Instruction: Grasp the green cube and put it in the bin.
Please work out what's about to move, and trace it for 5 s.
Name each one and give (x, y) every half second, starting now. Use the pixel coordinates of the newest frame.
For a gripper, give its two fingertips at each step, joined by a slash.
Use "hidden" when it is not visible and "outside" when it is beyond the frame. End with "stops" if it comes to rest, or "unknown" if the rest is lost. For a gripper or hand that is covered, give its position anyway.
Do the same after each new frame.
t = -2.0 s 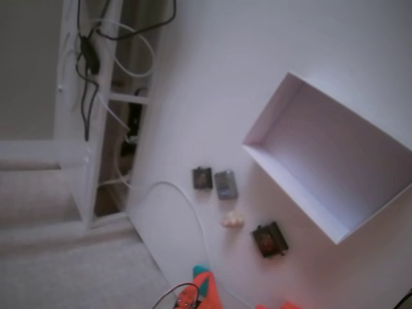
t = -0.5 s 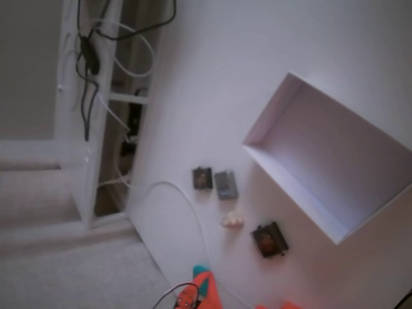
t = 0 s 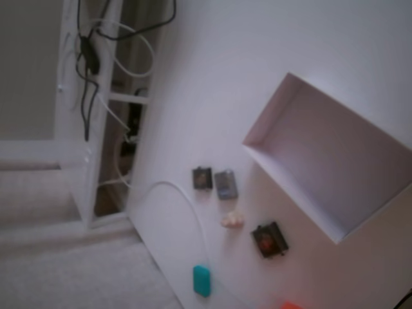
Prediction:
green rounded block: (202, 281) (202, 281) (202, 281) (202, 281) (203, 282) (205, 288) (203, 288) stops
orange robot gripper: outside outside (83, 299)/(111, 308) (136, 280)/(163, 302) (182, 266)/(206, 295) (199, 270)/(213, 288) (192, 273)/(209, 290) (186, 276)/(206, 292) (184, 277)/(205, 294) (191, 280)/(210, 296) (194, 279)/(215, 295)

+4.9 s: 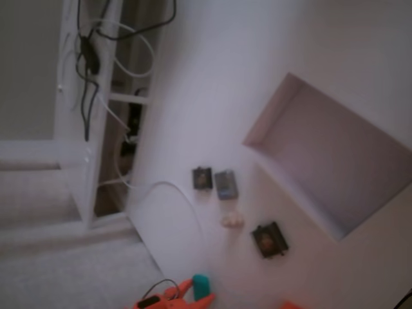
green rounded block: (202, 290) (202, 289) (202, 289) (204, 290) (205, 292) (202, 290) (198, 288) (163, 270) (153, 225) (200, 198) (267, 162)
orange robot gripper: (194, 280)/(214, 295) (194, 277)/(215, 292) (194, 277)/(214, 292) (196, 281)/(213, 292) (198, 282)/(214, 293) (195, 281)/(211, 292) (191, 279)/(206, 290) (156, 261)/(173, 272) (145, 211)/(167, 232) (191, 177)/(209, 213) (270, 138)/(274, 178)

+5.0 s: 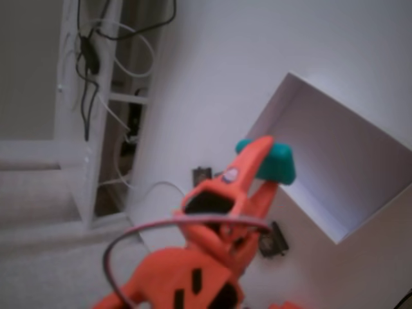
green rounded block: (267, 162) (322, 142) (344, 134) stops
orange robot gripper: (270, 138)/(274, 178) (176, 131)/(224, 180) (84, 220)/(158, 236) (89, 292)/(164, 281) (147, 285)/(198, 283) (197, 277)/(210, 278) (207, 279)/(210, 278) stops

